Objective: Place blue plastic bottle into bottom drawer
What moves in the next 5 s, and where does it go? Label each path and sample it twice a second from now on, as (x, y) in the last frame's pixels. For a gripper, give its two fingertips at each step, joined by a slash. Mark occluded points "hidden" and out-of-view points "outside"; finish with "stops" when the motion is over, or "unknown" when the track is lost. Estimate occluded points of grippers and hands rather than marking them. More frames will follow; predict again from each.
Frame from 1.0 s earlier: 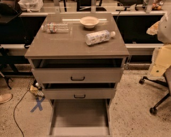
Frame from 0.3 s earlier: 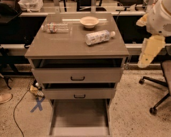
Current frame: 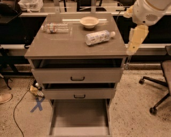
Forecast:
plastic bottle with blue-white label: (100, 37) (100, 37) (100, 37) (100, 37) (100, 37) (100, 37) (100, 37) (102, 38) (104, 38) (106, 41) (107, 51)
robot gripper with yellow fingers: (130, 54)/(124, 16) (114, 44)/(109, 12) (102, 42)/(97, 14) (96, 43)/(94, 17) (94, 44)/(94, 20) (95, 47)/(96, 24) (96, 47)/(98, 26) (100, 45)/(101, 32) (104, 44)/(104, 34) (107, 48)/(106, 36) (110, 59)/(107, 45)

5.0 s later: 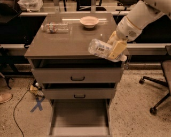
plastic bottle with blue-white label: (107, 51) (105, 67) (104, 83) (103, 96) (101, 102) (99, 109) (95, 119) (94, 119) (92, 120) (88, 120) (84, 121)
robot gripper with yellow fingers: (110, 59)/(107, 45) (108, 74)/(106, 61) (106, 90)/(104, 78) (104, 102)/(103, 91) (101, 109)/(101, 99) (98, 116)/(99, 106) (93, 124)/(94, 116) (92, 124)/(93, 117) (91, 125)/(92, 117) (86, 125)/(87, 118) (81, 124)/(83, 118)

